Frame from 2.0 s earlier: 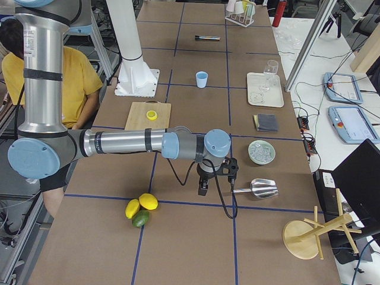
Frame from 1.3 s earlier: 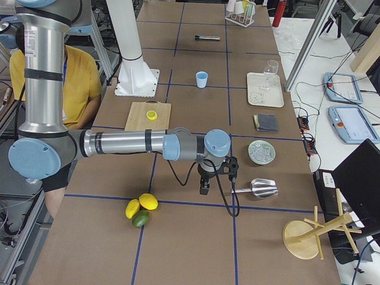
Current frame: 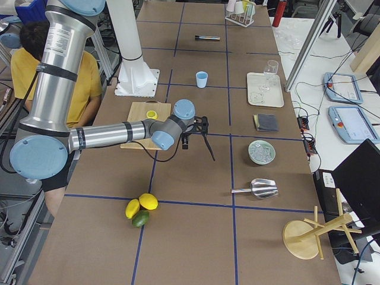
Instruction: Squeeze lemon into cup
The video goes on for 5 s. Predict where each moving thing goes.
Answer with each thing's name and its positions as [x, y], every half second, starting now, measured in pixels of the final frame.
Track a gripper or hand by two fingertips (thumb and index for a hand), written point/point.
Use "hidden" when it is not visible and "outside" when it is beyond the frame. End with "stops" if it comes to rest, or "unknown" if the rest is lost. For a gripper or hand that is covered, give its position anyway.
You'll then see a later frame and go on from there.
lemon slice: [152, 114] [152, 114] [152, 114] [152, 114] [152, 114] [153, 114] [154, 114] [154, 112] [156, 109] [160, 102] [168, 94]
robot's right gripper: [185, 130]/[185, 146] [167, 107]/[165, 121] [158, 103]/[155, 116] [153, 106]/[151, 117] [153, 108]/[151, 119] [154, 109]/[151, 120] [154, 111]/[152, 119] [154, 110]/[152, 117] [154, 107]/[152, 113] [158, 103]/[156, 109] [166, 92]/[164, 99]

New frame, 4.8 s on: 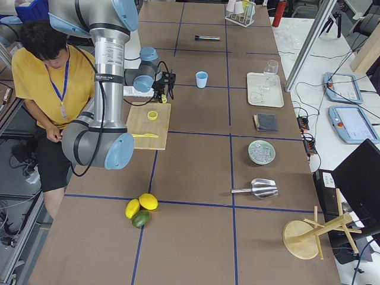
lemon slice: [163, 99] [176, 88] [189, 77] [200, 69] [205, 71] hidden hidden hidden hidden hidden hidden
hand on the left: [61, 137]/[59, 141] [62, 137]/[61, 141] [63, 136]/[62, 140] [66, 135]/[66, 138] [76, 128]/[76, 132] [73, 129]/[72, 133] [69, 130]/[67, 134] [68, 130]/[67, 134] [68, 130]/[67, 134] [68, 128]/[67, 132] [68, 126]/[67, 130]
hand on the right: outside outside outside [64, 129]/[66, 137] [67, 115]/[70, 121] [68, 122]/[68, 128] [69, 129]/[66, 135] [69, 130]/[66, 136] [69, 130]/[68, 135] [69, 128]/[68, 132] [69, 125]/[69, 129]
robot's left gripper: outside outside outside outside outside outside outside [215, 8]/[212, 11] [213, 21]/[213, 25] [213, 31]/[213, 36] [213, 34]/[212, 39]
robot's right gripper: [163, 96]/[161, 103] [174, 85]/[172, 91] [190, 71]/[188, 77] [200, 66]/[198, 72] [204, 68]/[202, 74] [204, 68]/[201, 76] [204, 67]/[200, 78] [208, 80]/[205, 92] [212, 99]/[212, 111] [212, 107]/[213, 120] [211, 108]/[211, 122]

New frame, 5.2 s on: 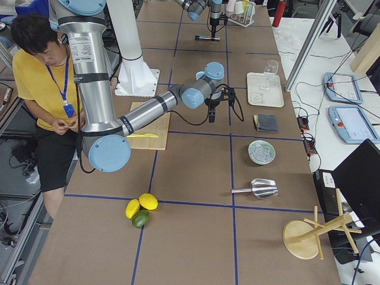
metal muddler with black tip: [207, 38] [207, 38] [209, 35] [210, 36] [210, 42] [211, 47] [210, 52] [210, 58] [209, 63] [208, 66] [208, 61]
robot's left gripper: [213, 35]/[212, 41] [212, 38]/[212, 40] [213, 37]/[213, 39] [217, 35]/[216, 36] [218, 39]/[216, 40] [220, 39]/[217, 41] [216, 47]/[214, 49] [215, 54]/[213, 56] [215, 59]/[213, 61] [214, 64]/[212, 66] [213, 65]/[211, 67]
robot's right gripper: [211, 108]/[211, 122] [210, 107]/[210, 121] [210, 106]/[210, 120] [207, 105]/[207, 119] [205, 105]/[205, 119] [206, 106]/[205, 122] [206, 111]/[204, 127] [205, 112]/[203, 128] stops

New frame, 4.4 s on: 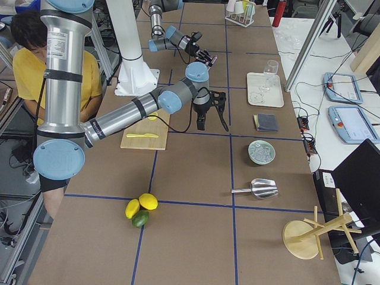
metal muddler with black tip: [208, 67] [208, 62] [208, 58] [208, 53] [211, 46] [214, 39] [215, 34] [212, 34] [209, 33] stops
hand on the left: outside outside outside [30, 62]/[26, 57] [29, 53]/[26, 46] [28, 43]/[25, 35] [28, 37]/[25, 28] [28, 37]/[25, 28] [28, 37]/[25, 28] outside outside
robot's left gripper: [214, 63]/[212, 65] [213, 65]/[211, 67] [212, 59]/[210, 61] [216, 48]/[213, 50] [224, 45]/[222, 47] [226, 36]/[225, 38] [220, 32]/[219, 34] [214, 33]/[214, 35] stops
robot's right gripper: [204, 114]/[202, 129] [204, 114]/[202, 129] [204, 114]/[202, 130] [201, 119]/[198, 135] [199, 124]/[195, 140] [200, 131]/[197, 147] stops

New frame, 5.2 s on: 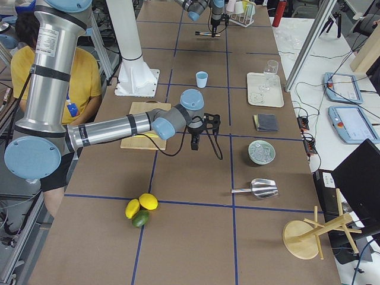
robot's left gripper: [213, 34]/[212, 37] [212, 34]/[212, 37] [212, 34]/[212, 37] [213, 34]/[212, 37] [221, 20]/[219, 26] outside/[223, 4] outside outside outside stops
robot's right gripper: [198, 131]/[196, 148] [198, 131]/[196, 148] [198, 130]/[196, 146] [197, 129]/[195, 146] [199, 132]/[197, 149] [201, 156]/[199, 175] [198, 169]/[198, 189] [202, 161]/[201, 182] [203, 170]/[202, 190] stops

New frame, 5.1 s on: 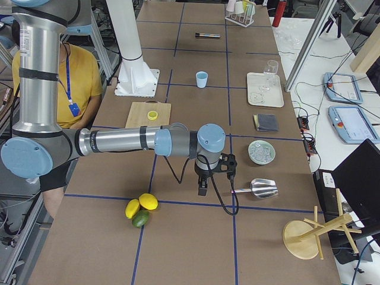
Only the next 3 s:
robot's right gripper: [202, 171]/[201, 191] [203, 169]/[201, 189] [203, 167]/[202, 187] stops

